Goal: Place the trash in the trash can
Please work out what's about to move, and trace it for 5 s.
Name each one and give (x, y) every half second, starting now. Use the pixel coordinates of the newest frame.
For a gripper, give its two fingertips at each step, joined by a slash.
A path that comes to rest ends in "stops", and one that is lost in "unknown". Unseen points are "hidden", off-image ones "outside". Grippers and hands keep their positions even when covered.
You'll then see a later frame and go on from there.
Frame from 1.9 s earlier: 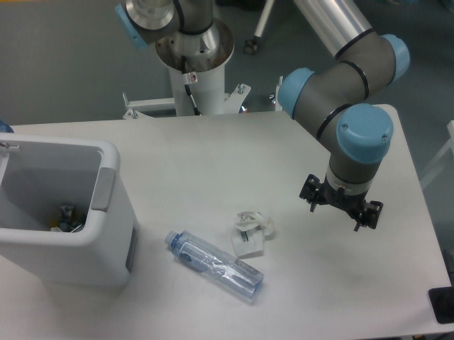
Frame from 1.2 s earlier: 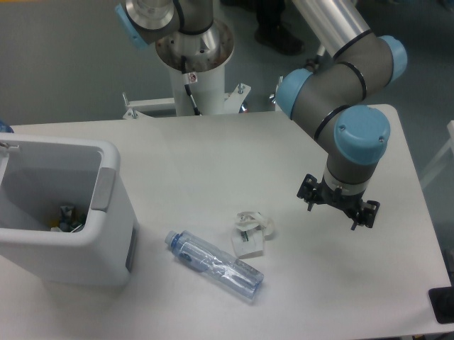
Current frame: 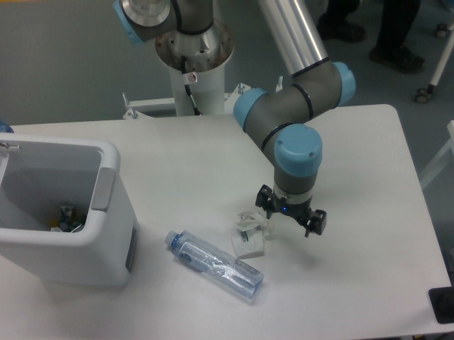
crumpled white wrapper: (252, 234) (252, 234) (254, 237) (265, 242) (269, 244) (273, 239) (224, 230) (96, 186) (73, 228) stops
black two-finger gripper: (268, 218)/(306, 237) (242, 220)/(277, 238) (243, 226)/(260, 237) (252, 231)/(257, 234) (255, 231)/(260, 234) (258, 227)/(263, 229) (209, 218)/(214, 220) (79, 173)/(84, 176) (17, 144)/(52, 171) (128, 200)/(176, 221) (214, 246)/(265, 257)

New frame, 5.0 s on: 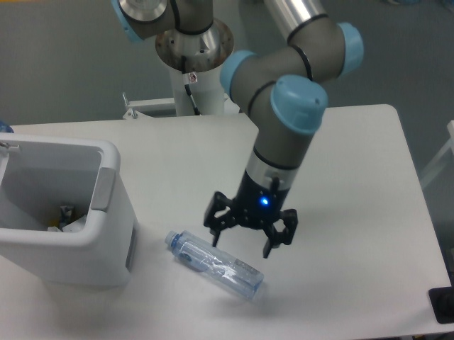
clear plastic bottle: (216, 265) (216, 265) (216, 265) (216, 265) (216, 265) (216, 265) (216, 265) (215, 265) (222, 258) stops
black two-finger gripper: (214, 246)/(265, 257) (236, 263)/(282, 260) (236, 275)/(279, 263) (233, 278)/(275, 266) (230, 279)/(272, 266) (224, 283)/(264, 267) (222, 287)/(259, 269) (226, 292)/(257, 274) (233, 298)/(255, 283) (232, 301)/(253, 288) (228, 302)/(251, 289)

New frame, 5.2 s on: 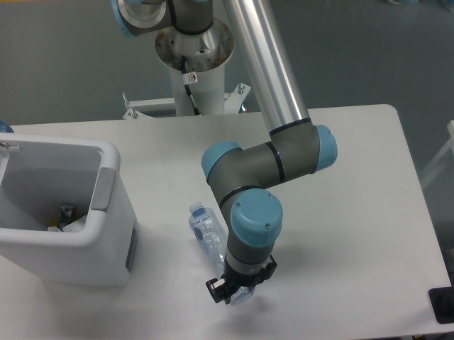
clear plastic bottle: (221, 255) (219, 254) (208, 244) (156, 227) (77, 212) (31, 208) (42, 206) (37, 205) (37, 200) stops
black two-finger gripper: (227, 302)/(250, 289) (224, 302)/(252, 288) (206, 290)/(244, 275) (135, 261)/(183, 256) (42, 234)/(84, 245) (0, 229)/(17, 246) (18, 229)/(57, 254) (109, 244)/(183, 269) (250, 273)/(313, 283) (293, 272)/(350, 278) (299, 256)/(352, 268)

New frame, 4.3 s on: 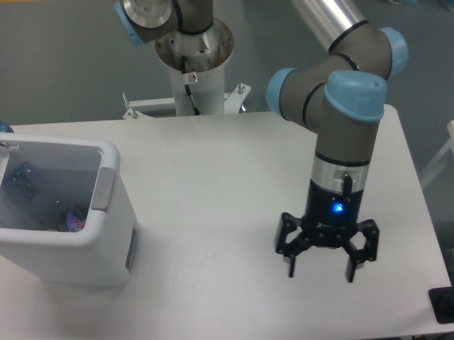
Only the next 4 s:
black two-finger gripper: (291, 277)/(350, 282) (297, 262)/(352, 272) (303, 246)/(354, 261) (302, 238)/(350, 256) (300, 238)/(348, 256) (299, 238)/(346, 256) (298, 238)/(345, 256) (296, 238)/(343, 256) (294, 238)/(341, 256)

